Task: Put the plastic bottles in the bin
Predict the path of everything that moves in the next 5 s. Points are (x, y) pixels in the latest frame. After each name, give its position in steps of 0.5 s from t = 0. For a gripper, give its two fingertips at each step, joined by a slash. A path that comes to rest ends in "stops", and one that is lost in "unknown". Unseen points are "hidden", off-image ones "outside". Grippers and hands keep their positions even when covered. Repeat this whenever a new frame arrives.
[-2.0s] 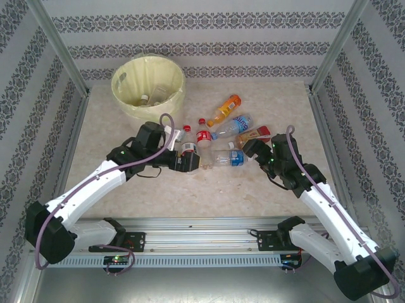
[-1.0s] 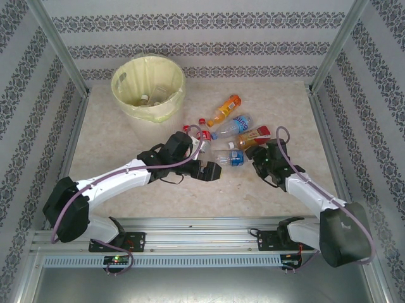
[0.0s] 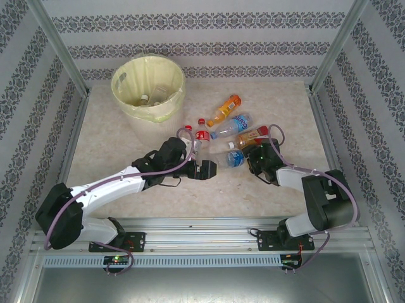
clear bottle with blue label and white cap: (228, 160) (230, 164) (232, 169) (232, 170) (231, 168) (234, 171) (232, 169) (231, 166) (230, 164) (230, 162) (223, 145)
robot's left gripper: (200, 167)/(217, 170) (199, 167)/(216, 170) (199, 170)/(216, 173) (202, 169)/(219, 173) (201, 170)/(219, 174) (202, 171)/(220, 176) (202, 172)/(220, 176) (209, 170)/(225, 175) (215, 173)/(230, 177) (222, 173)/(230, 176) (217, 161)/(225, 163)
robot's right gripper: (244, 151)/(247, 161) (244, 152)/(247, 161) (243, 150)/(248, 160) (240, 149)/(247, 158) (239, 151)/(246, 159) (236, 151)/(243, 159) (237, 154)/(242, 158) (235, 147)/(240, 150) (231, 142)/(236, 146) (230, 142)/(237, 147) (234, 129)/(248, 139)

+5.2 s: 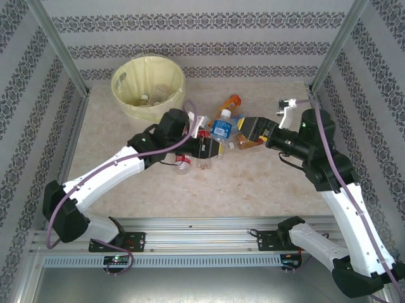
clear bottle with blue label and white cap: (219, 135) (184, 92) (165, 80) (151, 76) (158, 88) (165, 98) stops
robot's left gripper: (212, 147)/(220, 149) (179, 107)/(189, 107) (151, 82)/(162, 80) (144, 90)/(158, 87) (141, 88)/(163, 84) (136, 85)/(160, 83) (153, 134)/(175, 139) (166, 155)/(188, 161) (172, 165)/(193, 169) (175, 168)/(193, 171) (176, 169)/(190, 171)
robot's right gripper: (239, 123)/(253, 128) (244, 125)/(261, 119) (226, 135)/(249, 122) (222, 134)/(246, 120) (223, 132)/(247, 117) (224, 139)/(248, 125) (231, 154)/(254, 141) (228, 160)/(251, 147) stops

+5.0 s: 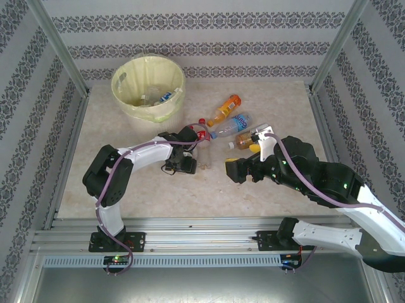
red-capped water bottle with red and white label: (186, 150) (185, 140) (188, 117) (173, 91) (154, 89) (153, 91) (153, 92) stops
robot's left gripper: (176, 169)/(190, 171) (175, 163)/(188, 165) (182, 143)/(194, 148) (164, 121)/(177, 122) (151, 120)/(167, 116) (147, 116)/(165, 111) (142, 118)/(164, 115) (158, 143)/(180, 144) (177, 158)/(200, 160) (189, 162)/(209, 163) (196, 159)/(213, 159)

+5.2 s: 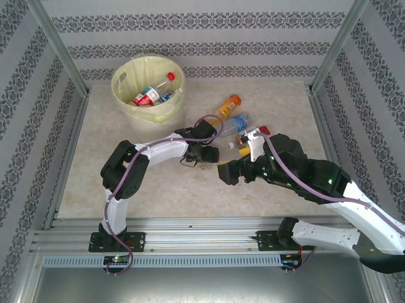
clear cola bottle with red label: (204, 144) (204, 144) (209, 124) (219, 91) (184, 72) (149, 54) (146, 61) (142, 68) (138, 74) (135, 73) (139, 77)
robot's left gripper: (197, 158)/(214, 159) (198, 158)/(210, 158) (198, 149)/(210, 149) (205, 116)/(217, 121) (181, 89)/(194, 95) (139, 79)/(153, 82) (127, 85)/(143, 87) (120, 86)/(142, 89) (125, 87)/(142, 90) (120, 88)/(136, 90) (127, 89)/(141, 92)
robot's right gripper: (218, 166)/(239, 153) (219, 168)/(240, 155) (225, 165)/(247, 153) (225, 161)/(246, 150) (229, 155)/(252, 145) (230, 155)/(253, 144) (232, 155)/(255, 145) (233, 155)/(256, 145) (236, 155)/(259, 145) stops

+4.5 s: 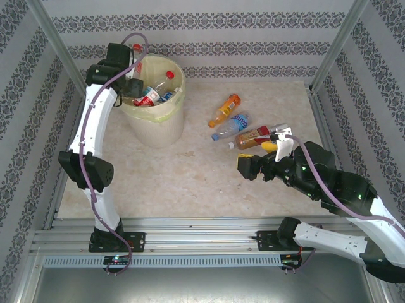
clear cola bottle with red label: (135, 73) (139, 77) (143, 78) (143, 78) (145, 78) (145, 82) (143, 85) stops
robot's left gripper: (120, 88)/(136, 90) (127, 89)/(141, 92) (120, 87)/(139, 92) (124, 85)/(134, 86) (135, 88)/(145, 90) (135, 90)/(144, 92) (141, 86)/(154, 86) (165, 120)/(187, 126) (187, 149)/(206, 157) (198, 163)/(215, 170) (200, 162)/(217, 168)
robot's right gripper: (238, 155)/(261, 146) (238, 155)/(261, 145) (240, 156)/(263, 146) (240, 155)/(263, 146) (240, 154)/(264, 145) (243, 155)/(266, 146) (241, 153)/(266, 147) (253, 142)/(276, 150) (258, 135)/(275, 150) (255, 128)/(269, 144) (257, 128)/(269, 143)

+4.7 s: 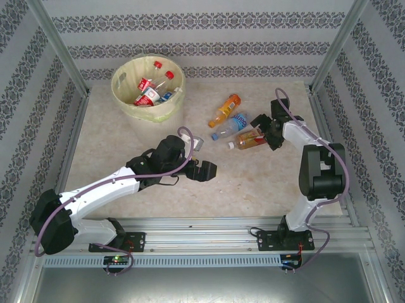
tea bottle with gold and red label: (251, 138) (251, 137) (252, 135) (241, 140) (232, 149) (225, 158) (223, 162) (222, 161) (209, 146) (185, 118) (153, 85)
robot's left gripper: (199, 162)/(217, 169) (201, 163)/(218, 169) (204, 165)/(221, 172) (210, 161)/(226, 165) (214, 152)/(227, 155) (216, 155)/(226, 156) (218, 156)/(228, 157) (220, 156)/(227, 157) (211, 148)/(218, 149) (179, 111)/(189, 113) (140, 72)/(154, 71)
robot's right gripper: (255, 126)/(268, 143) (259, 127)/(269, 141) (260, 124)/(269, 135) (251, 121)/(262, 129) (228, 134)/(240, 139) (222, 141)/(234, 145) (223, 141)/(235, 144) (222, 140)/(234, 143) (229, 135)/(245, 141) (248, 133)/(262, 130) (251, 129)/(267, 125)

